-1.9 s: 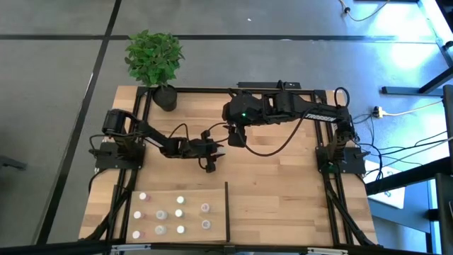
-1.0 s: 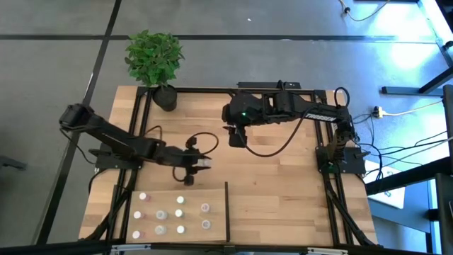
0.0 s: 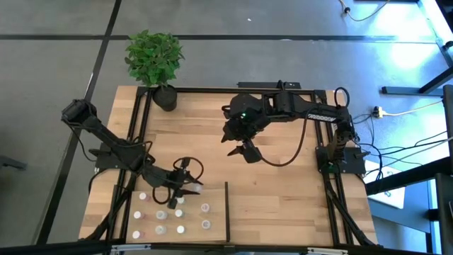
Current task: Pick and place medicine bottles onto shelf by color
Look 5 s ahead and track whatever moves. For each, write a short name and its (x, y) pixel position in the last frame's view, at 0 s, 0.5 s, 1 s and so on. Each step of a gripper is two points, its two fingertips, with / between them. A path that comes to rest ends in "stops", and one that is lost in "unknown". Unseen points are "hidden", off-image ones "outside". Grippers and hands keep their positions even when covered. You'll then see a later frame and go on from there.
white medicine bottle with ringed cap: (197, 188) (202, 190) (206, 193) (207, 194) (206, 196) stops
robot's left gripper: (202, 187)/(200, 193) (207, 183)/(206, 189) (210, 188)/(209, 194) (210, 192)/(208, 199) (209, 194)/(208, 200) (210, 194)/(208, 201) (210, 193)/(208, 202) (210, 192)/(208, 204) (211, 189)/(209, 201) (206, 175)/(204, 187) (193, 160)/(192, 172)

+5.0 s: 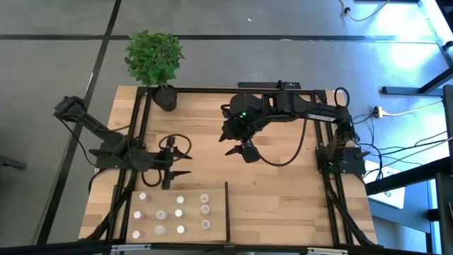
robot's left gripper: (193, 160)/(192, 172) (189, 151)/(189, 163) (189, 151)/(189, 163) (189, 151)/(189, 163) (189, 151)/(189, 163) (190, 146)/(191, 158) (190, 142)/(192, 153) stops
robot's right gripper: (225, 155)/(220, 142) (223, 154)/(217, 141) (245, 113)/(249, 102) (267, 91)/(276, 83) (285, 105)/(293, 97) (289, 112)/(296, 105) (289, 113)/(296, 105) (287, 113)/(295, 107) (285, 115)/(293, 109) (286, 121)/(293, 115) (285, 117)/(291, 111)

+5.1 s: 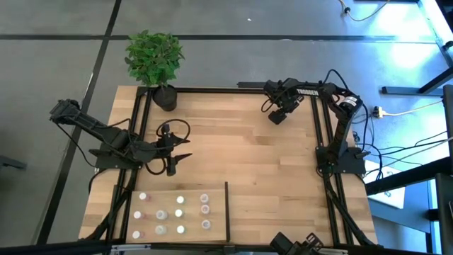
robot's left gripper: (190, 142)/(192, 153) (190, 142)/(192, 153) (189, 146)/(191, 157) (186, 153)/(187, 165) (184, 161)/(183, 173) stops
robot's right gripper: (285, 117)/(291, 111) (280, 120)/(284, 116) (246, 122)/(250, 116) (216, 135)/(219, 128) (210, 145)/(212, 139) (218, 150)/(220, 144) (221, 153)/(223, 147) (221, 154)/(223, 148) (223, 157)/(225, 150) (224, 159)/(226, 152) (227, 161)/(229, 154)

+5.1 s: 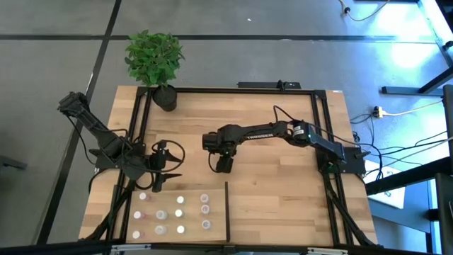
robot's left gripper: (183, 163)/(182, 175) (183, 163)/(182, 174) (183, 163)/(182, 174) (183, 163)/(182, 174) (183, 163)/(182, 174) (183, 160)/(183, 172) (191, 158)/(192, 169) (207, 156)/(208, 166) (214, 150)/(215, 160) stops
robot's right gripper: (227, 161)/(229, 154) (227, 161)/(229, 155) (226, 163)/(229, 153) (226, 157)/(230, 147) (222, 152)/(225, 140) (225, 151)/(227, 138) (231, 145)/(233, 131) (234, 147)/(234, 132) (236, 146)/(236, 131) (223, 146)/(225, 131) (213, 145)/(215, 130)

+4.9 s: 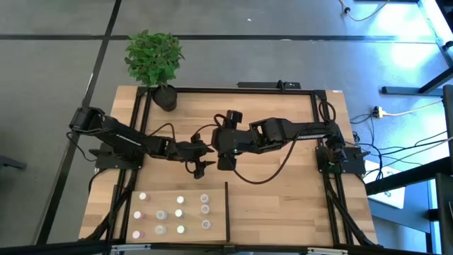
white medicine bottle: hidden hidden hidden hidden hidden hidden hidden (202, 153) (189, 163) (175, 173) (171, 176)
robot's left gripper: (214, 152)/(216, 162) (219, 151)/(221, 163) (223, 144)/(226, 157) (226, 142)/(230, 155) (227, 144)/(230, 154) (228, 147)/(229, 152) (227, 150)/(228, 155) (210, 151)/(211, 156) (186, 159)/(189, 163) (177, 171)/(178, 176) (170, 173)/(170, 179)

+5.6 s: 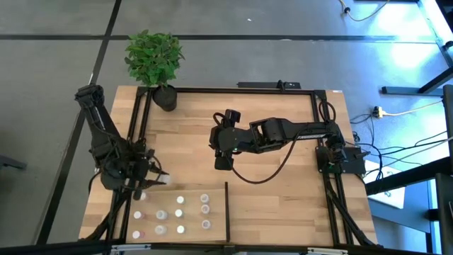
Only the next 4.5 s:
white medicine bottle: (166, 179) (164, 187) (164, 194) (165, 196) (166, 197) (166, 198) (166, 200) (168, 200) (171, 200) (175, 196)
robot's left gripper: (168, 176)/(167, 182) (167, 187)/(164, 193) (166, 192)/(163, 197) (167, 193)/(164, 198) (168, 195)/(165, 200) (168, 194)/(165, 201) (168, 193)/(164, 202) stops

